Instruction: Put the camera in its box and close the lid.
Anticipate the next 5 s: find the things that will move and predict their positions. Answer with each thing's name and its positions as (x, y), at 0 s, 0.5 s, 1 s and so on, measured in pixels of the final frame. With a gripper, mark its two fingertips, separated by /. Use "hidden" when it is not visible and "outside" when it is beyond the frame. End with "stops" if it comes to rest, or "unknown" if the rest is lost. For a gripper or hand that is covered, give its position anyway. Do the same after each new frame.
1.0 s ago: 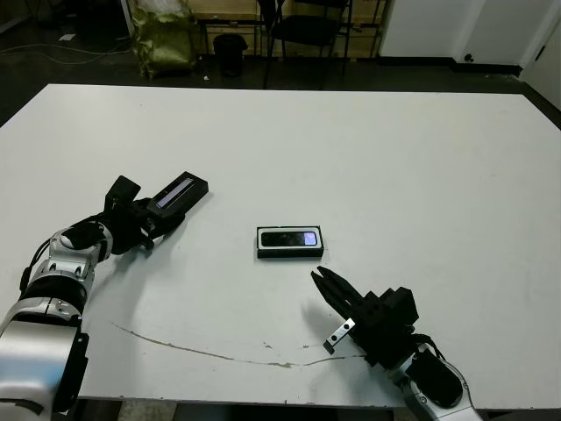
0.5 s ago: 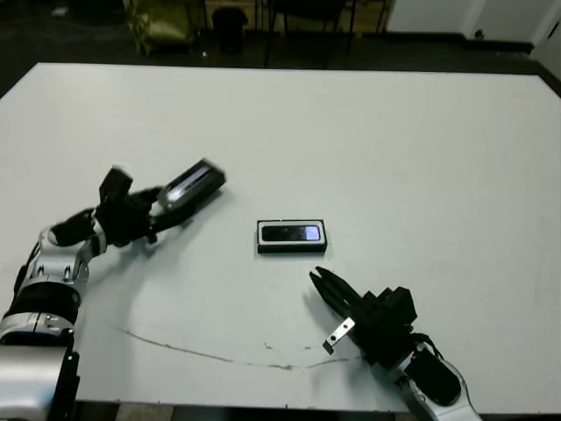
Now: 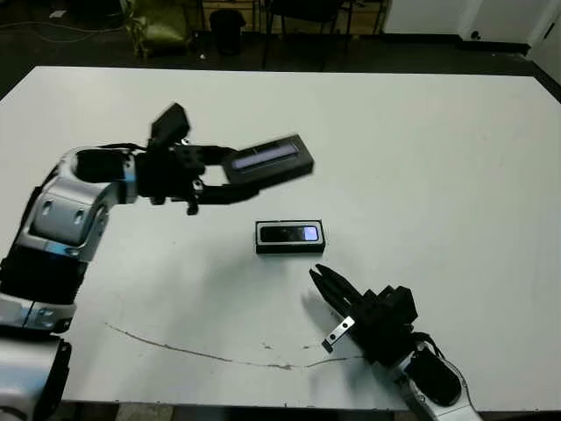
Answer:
black box lid: (268, 163) (309, 207) (310, 218) (309, 226) (303, 223) (299, 222) (300, 224) (303, 228) (302, 229) (295, 231) (291, 232)
left gripper: (244, 155)/(260, 190) (283, 192)/(295, 230) (287, 202)/(295, 237) (289, 210)/(294, 242) (284, 205)/(289, 239) (280, 205)/(286, 240) (280, 206)/(286, 241) (284, 210)/(288, 245) (284, 210)/(288, 246) (279, 212)/(281, 246) (273, 213)/(276, 249)
right gripper: (309, 269)/(316, 264) (309, 269)/(316, 265) (309, 268)/(315, 263) (314, 268)/(320, 263) (344, 277)/(349, 270) (361, 269)/(367, 263) (368, 263)/(375, 258) stops

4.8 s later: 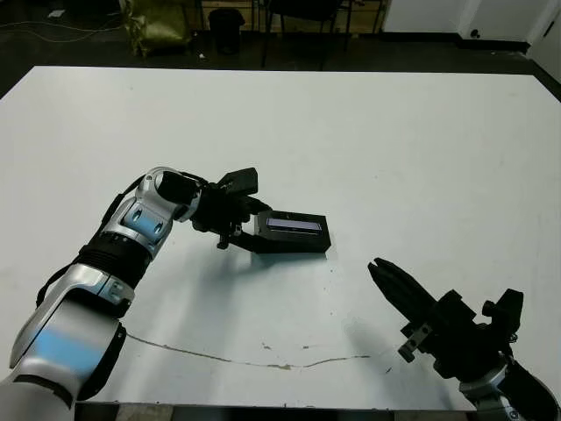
left gripper: (275, 213)/(278, 248) (270, 214)/(274, 251) (264, 219)/(271, 256) (247, 217)/(246, 259) (229, 214)/(222, 263) (212, 211)/(197, 266) (240, 190)/(235, 219) (267, 168)/(273, 172) (296, 196)/(303, 197) (291, 214)/(299, 217) (290, 219)/(297, 222)
right gripper: (368, 263)/(375, 258) (370, 265)/(377, 260) (371, 265)/(378, 260) (371, 265)/(378, 260) (371, 266)/(378, 261) (372, 267)/(379, 261) (372, 260)/(379, 256) (372, 254)/(379, 251) (377, 240)/(385, 238) stops

